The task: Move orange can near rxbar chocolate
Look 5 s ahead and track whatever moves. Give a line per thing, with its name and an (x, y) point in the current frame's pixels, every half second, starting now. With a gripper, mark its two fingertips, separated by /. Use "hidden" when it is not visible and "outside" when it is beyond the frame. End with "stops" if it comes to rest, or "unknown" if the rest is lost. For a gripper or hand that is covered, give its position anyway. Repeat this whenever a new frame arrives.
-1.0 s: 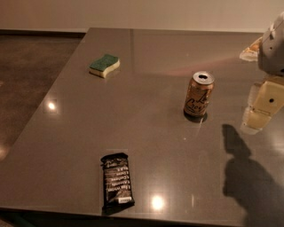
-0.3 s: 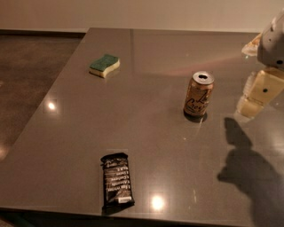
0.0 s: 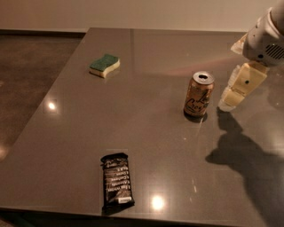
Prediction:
orange soda can: (199, 94) (199, 94) (199, 94) (199, 93) (199, 92) (199, 92) (195, 96) (189, 108) (175, 124) (166, 135) (160, 145)
robot gripper: (224, 109)/(232, 49) (207, 103)/(217, 50) (197, 104)/(208, 55) (197, 100)/(204, 62) (196, 96)/(200, 69) (195, 95)/(195, 74) (193, 100)/(190, 77) (187, 113)/(183, 86) (176, 130)/(168, 101) (168, 143)/(157, 111) (163, 154)/(150, 121)

